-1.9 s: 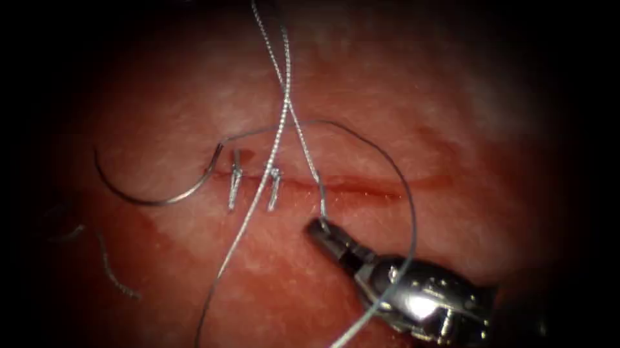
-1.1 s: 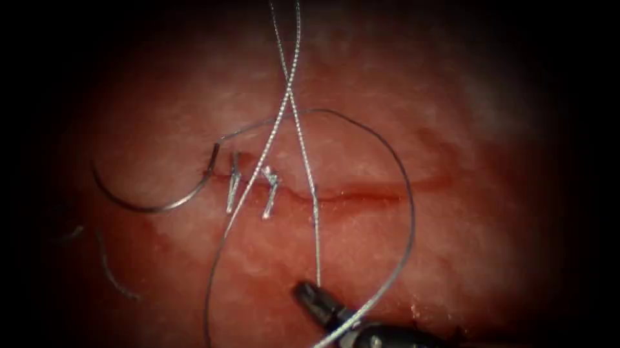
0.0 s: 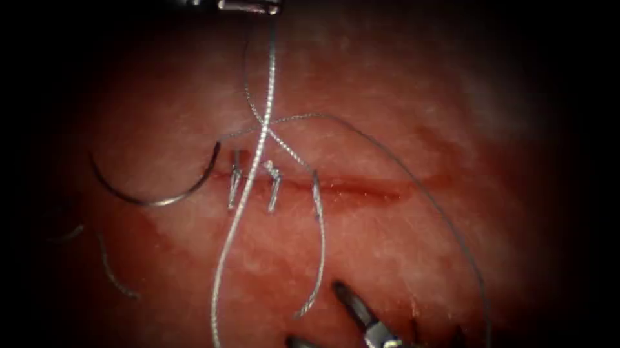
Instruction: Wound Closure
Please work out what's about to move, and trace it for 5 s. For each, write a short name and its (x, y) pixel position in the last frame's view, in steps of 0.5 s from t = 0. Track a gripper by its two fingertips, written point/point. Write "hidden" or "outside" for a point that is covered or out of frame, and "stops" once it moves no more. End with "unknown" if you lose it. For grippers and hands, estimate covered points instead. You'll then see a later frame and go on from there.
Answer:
braided suture thread: (302, 184) (309, 196) (327, 204) (330, 196) (325, 193) (331, 197) (338, 198) (343, 198) (347, 198) (352, 198) (354, 198)
left gripper: (281, 1)/(280, 10) (275, 76)/(273, 89) (294, 178)/(289, 192) (286, 225)/(282, 240) (278, 217)/(276, 230) (268, 191)/(267, 202) (271, 177)/(269, 187) (282, 179)/(280, 191) (290, 193)/(288, 205) (298, 208)/(295, 221) (296, 216)/(293, 228)
right gripper: (336, 284)/(289, 340) (274, 206)/(262, 231) (214, 144)/(212, 152) (220, 113)/(217, 120) (242, 94)/(239, 102) (244, 115)/(243, 125) (271, 153)/(274, 162) (276, 189)/(282, 198) (294, 232)/(288, 234) (317, 277)/(296, 271) (342, 296)/(304, 286)

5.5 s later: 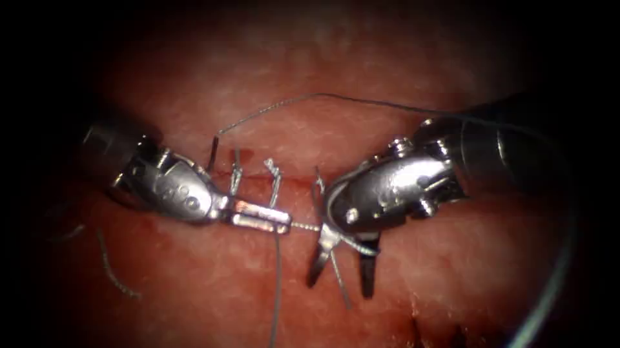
curved suture needle: (158, 193) (158, 193) (158, 226) (157, 260) (157, 279) stops
braided suture thread: (354, 198) (354, 198) (335, 183) (316, 168) (307, 159) (311, 159) (309, 159) (282, 159) (330, 167) (329, 143) (312, 117)
left gripper: (290, 217)/(287, 229) (289, 218)/(286, 230) outside outside outside outside outside (275, 339)/(271, 347) (279, 249)/(277, 262) (326, 184)/(324, 199) (369, 135)/(366, 150)
right gripper: (368, 297)/(311, 285) (331, 304)/(325, 303) (329, 249)/(326, 251) (326, 195)/(328, 198) (320, 152)/(325, 158) (308, 127)/(313, 133) (308, 100)/(313, 114) (357, 67)/(359, 112) (386, 88)/(374, 149) (310, 129)/(302, 164) (229, 165)/(228, 172)

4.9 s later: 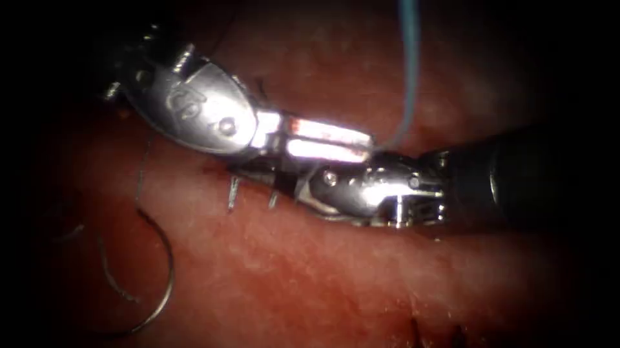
curved suture needle: (157, 279) (157, 279) (157, 279) (163, 278) (164, 278) (166, 278) (171, 277) (183, 272) stops
braided suture thread: (315, 116) (300, 121) (300, 126) (284, 122) (265, 116) (241, 118) (243, 126) (267, 125) (271, 120) (283, 118) (292, 116)
left gripper: (373, 141)/(369, 157) (355, 111)/(352, 126) (338, 129)/(336, 140) (314, 125)/(313, 136) (307, 119)/(307, 131) (284, 131)/(284, 142) (268, 163)/(269, 174) (270, 180)/(271, 192) (275, 181)/(276, 192) (273, 175)/(274, 186) (273, 171)/(274, 182)
right gripper: (230, 163)/(229, 170) (227, 174)/(226, 182) (240, 205)/(240, 214) (253, 198)/(252, 206) (251, 178)/(250, 194) (255, 143)/(252, 188) (263, 132)/(256, 177) (273, 123)/(264, 165) (270, 120)/(251, 151) (248, 115)/(225, 144) (238, 108)/(212, 137)

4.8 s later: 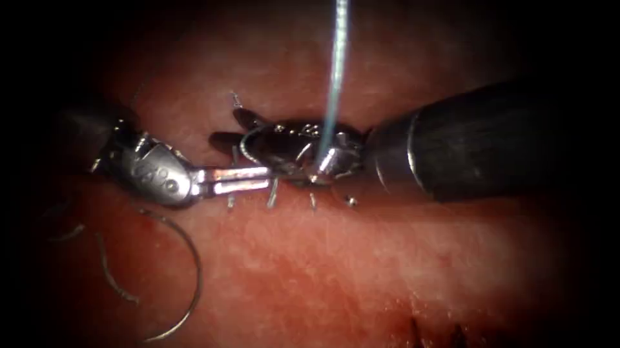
braided suture thread: (291, 116) (295, 116) (298, 116) (296, 116) (294, 116) (287, 110) (277, 105) (273, 103) (284, 112) (295, 122) (294, 129)
left gripper: (272, 172)/(273, 183) (273, 170)/(274, 182) (274, 169)/(275, 180) (272, 165)/(273, 177) (270, 162)/(271, 174) (263, 143)/(264, 153) (280, 92)/(281, 102) (295, 50)/(296, 59) (308, 20)/(309, 30) (317, 2)/(318, 10) (314, 8)/(315, 17)
right gripper: (234, 112)/(210, 139) (243, 101)/(213, 133) (249, 94)/(218, 128) (251, 100)/(231, 124) (254, 106)/(243, 120) (271, 121)/(266, 129) (307, 163)/(302, 171) (326, 200)/(321, 207) (320, 223)/(314, 232) (311, 238)/(305, 247) (303, 253)/(296, 262)

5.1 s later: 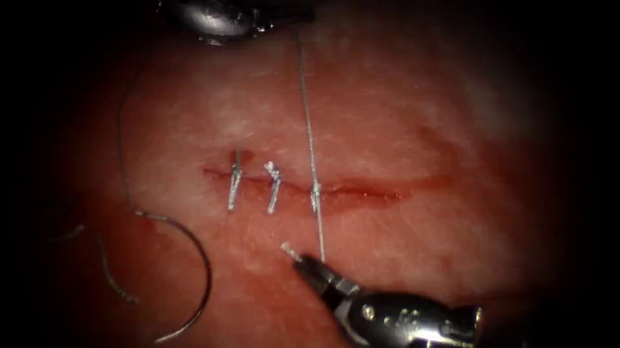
braided suture thread: (294, 130) (293, 135) (295, 140) (303, 145) (305, 144) (310, 141) (311, 142) (315, 141) (312, 141) (295, 140) (295, 143)
left gripper: (314, 10)/(315, 18) (310, 6)/(311, 15) (332, 0)/(333, 5) (363, 9)/(364, 19) (374, 26)/(375, 39) (388, 35)/(389, 48) (397, 44)/(398, 58) (400, 48)/(401, 62) (397, 45)/(398, 59) (336, 13)/(337, 25) (338, 15)/(339, 28)
right gripper: (301, 256)/(294, 265) (300, 266)/(294, 275) (352, 235)/(305, 289) (358, 161)/(312, 216) (323, 111)/(278, 156) (312, 116)/(274, 156) (283, 137)/(269, 155) (288, 136)/(283, 146) (309, 105)/(267, 153) (359, 109)/(320, 155) (356, 118)/(318, 165)

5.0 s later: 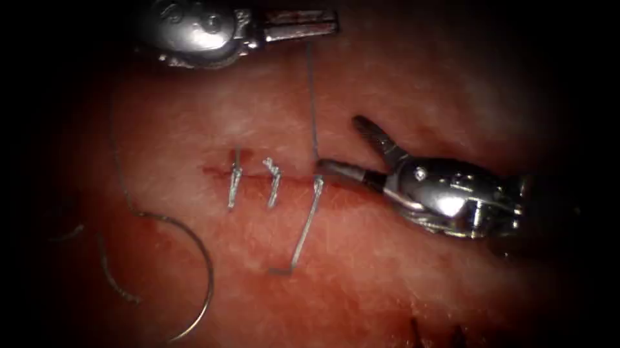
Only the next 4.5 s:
curved suture needle: (192, 269) (192, 269) (192, 269) (192, 269) (192, 269) (193, 268) (196, 268) (217, 276) stops
braided suture thread: (295, 143) (298, 143) (300, 144) (304, 145) (325, 140) (373, 126) (417, 126) (439, 135) stops
left gripper: (338, 15)/(339, 28) (348, 18)/(349, 33) (362, 24)/(363, 38) (368, 25)/(369, 40) (371, 19)/(381, 53) (373, 5)/(405, 90) (304, 77)/(310, 186) (325, 234)/(297, 331) (280, 246)/(261, 315) (289, 248)/(280, 290)
right gripper: (356, 118)/(318, 165) (293, 119)/(253, 167) (276, 127)/(252, 159) (284, 134)/(265, 159) (333, 135)/(296, 185) (387, 179)/(357, 234) (483, 191)/(458, 246) outside outside (494, 188)/(460, 269)

